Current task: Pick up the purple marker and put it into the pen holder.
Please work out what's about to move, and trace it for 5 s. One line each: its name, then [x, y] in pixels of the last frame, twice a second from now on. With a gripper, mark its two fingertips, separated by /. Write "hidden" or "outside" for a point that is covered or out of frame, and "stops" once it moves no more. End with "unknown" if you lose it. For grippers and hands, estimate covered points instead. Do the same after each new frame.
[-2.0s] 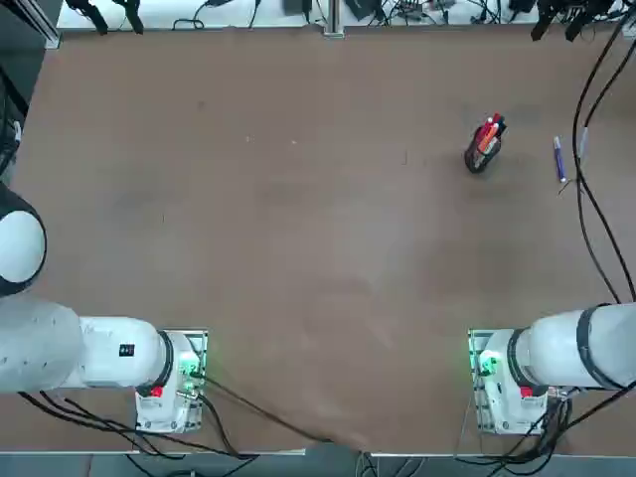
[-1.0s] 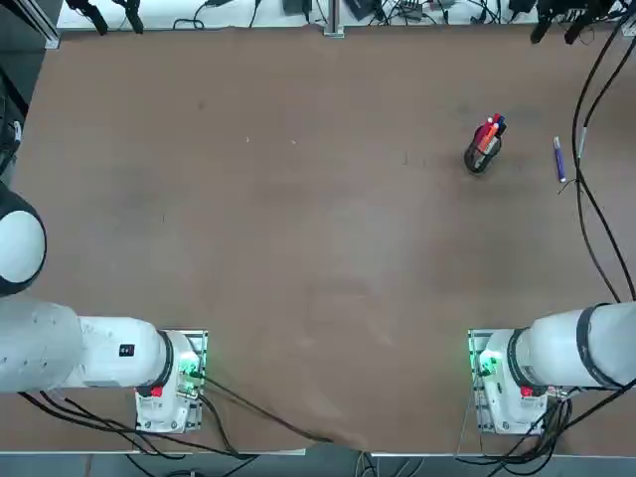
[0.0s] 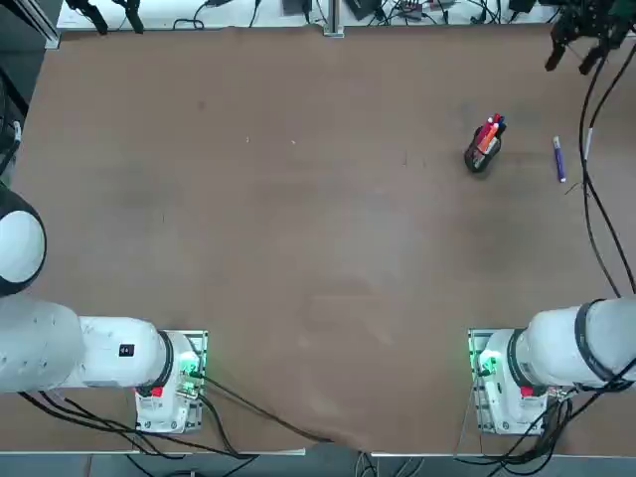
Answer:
purple marker: [559, 159] [559, 159] [559, 159] [559, 159] [559, 159] [559, 159] [559, 159] [559, 159] [558, 158] [559, 137] [561, 108]
right gripper: [549, 70]/[582, 73] [558, 94]/[587, 99] [551, 113]/[576, 118] [550, 129]/[574, 134] [549, 138]/[573, 143] [547, 143]/[569, 148] [547, 145]/[565, 149] [548, 147]/[562, 150] [551, 148]/[560, 150] [554, 125]/[563, 127] [557, 95]/[567, 97]

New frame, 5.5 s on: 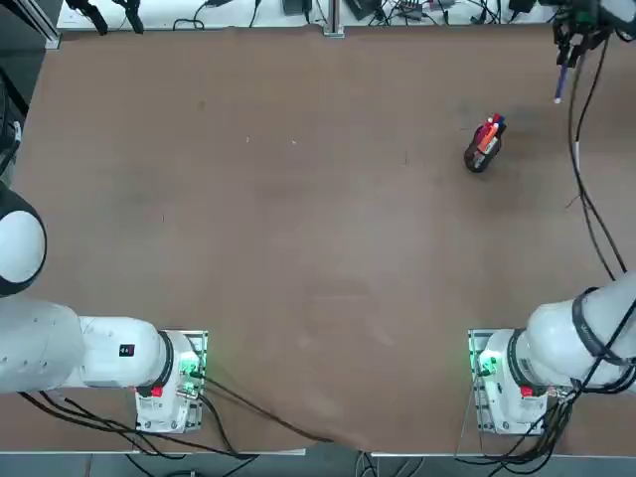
purple marker: [562, 80] [555, 84] [550, 95] [535, 111] [516, 124] [507, 131] [498, 138] [491, 146] [489, 151] stops
right gripper: [560, 65]/[571, 67] [560, 69]/[571, 71] [561, 80]/[570, 85] [547, 98]/[554, 105] [526, 111]/[533, 116] [517, 116]/[524, 121] [509, 120]/[516, 125] [500, 125]/[509, 130] [490, 123]/[505, 130] [487, 113]/[507, 123] [502, 89]/[528, 99]

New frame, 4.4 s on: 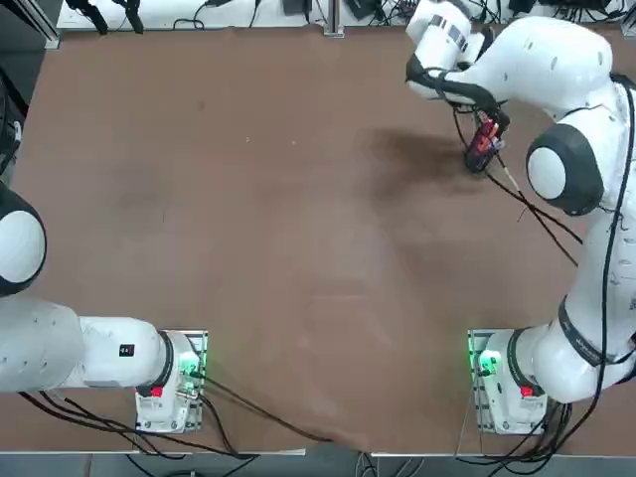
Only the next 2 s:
right gripper: [483, 119]/[502, 129] [498, 95]/[522, 105] [509, 81]/[539, 87] [512, 67]/[545, 69] [519, 38]/[551, 38]

